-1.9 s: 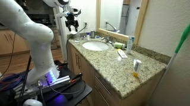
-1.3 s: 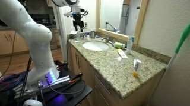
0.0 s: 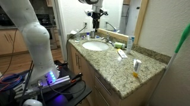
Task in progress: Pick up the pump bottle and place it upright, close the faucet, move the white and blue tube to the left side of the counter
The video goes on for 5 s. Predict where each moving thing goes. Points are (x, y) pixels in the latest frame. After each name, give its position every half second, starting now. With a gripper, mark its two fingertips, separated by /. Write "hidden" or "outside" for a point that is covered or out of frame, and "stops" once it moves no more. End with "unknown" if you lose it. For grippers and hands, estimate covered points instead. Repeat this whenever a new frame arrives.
gripper: (96, 32)/(94, 29) (102, 35)/(102, 31) (108, 34)/(109, 31) (116, 37)/(118, 33) (117, 37)/(120, 33) (121, 43)/(123, 40) (122, 45)/(124, 42) (122, 46)/(123, 43) (121, 47)/(122, 44) (117, 47)/(119, 44) (118, 47)/(120, 44)

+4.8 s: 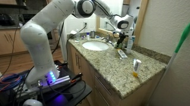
green pump bottle: (120, 46) (120, 46) (121, 46) (121, 44) (122, 41) (115, 36) (113, 35) (115, 38) (116, 39) stops
gripper: (118, 47)/(120, 44) (118, 47)/(120, 44) (118, 48)/(120, 45) (119, 48)/(120, 45) (121, 44)/(122, 42) (115, 39)/(115, 38) (112, 38)/(112, 37) (115, 41)/(115, 39) (115, 42)/(114, 40) (118, 41)/(117, 39) (117, 42)/(116, 40)

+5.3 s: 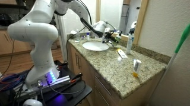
gripper: (118, 42)/(116, 41) (118, 44)/(117, 43) (118, 44)/(117, 43) (118, 44)/(117, 43) (115, 46)/(113, 43) (109, 43)/(107, 39) (102, 42)/(100, 38) (94, 36)/(92, 31) (96, 31)/(95, 25) (98, 27)/(98, 21) (97, 33)/(97, 28)

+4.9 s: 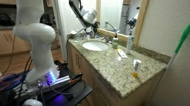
gripper: (98, 33)/(97, 28) (95, 37)/(95, 33) (95, 35)/(95, 31) (95, 39)/(94, 35) (99, 28)/(97, 26) (98, 28)/(96, 26) (102, 25)/(100, 23) (102, 29)/(99, 27) (105, 31)/(102, 29) (106, 31)/(102, 29) (107, 32)/(104, 30)

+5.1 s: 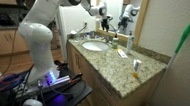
gripper: (107, 32)/(104, 30) (107, 33)/(104, 31) (108, 34)/(105, 32) (109, 34)/(107, 33) (108, 33)/(107, 33) (107, 35)/(106, 34) (106, 36)/(105, 35) (104, 37)/(102, 36) (102, 31)/(99, 29) (100, 25)/(98, 23) (101, 26)/(98, 24)

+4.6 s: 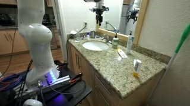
gripper: (100, 26)/(98, 24) (101, 26)/(99, 24) (109, 20)/(107, 18) (112, 20)/(112, 16) (114, 22)/(112, 20) (125, 26)/(124, 23) (131, 33)/(129, 30) (133, 38)/(131, 35) (133, 37)/(130, 35) (132, 37)/(130, 35) (132, 39)/(130, 36)

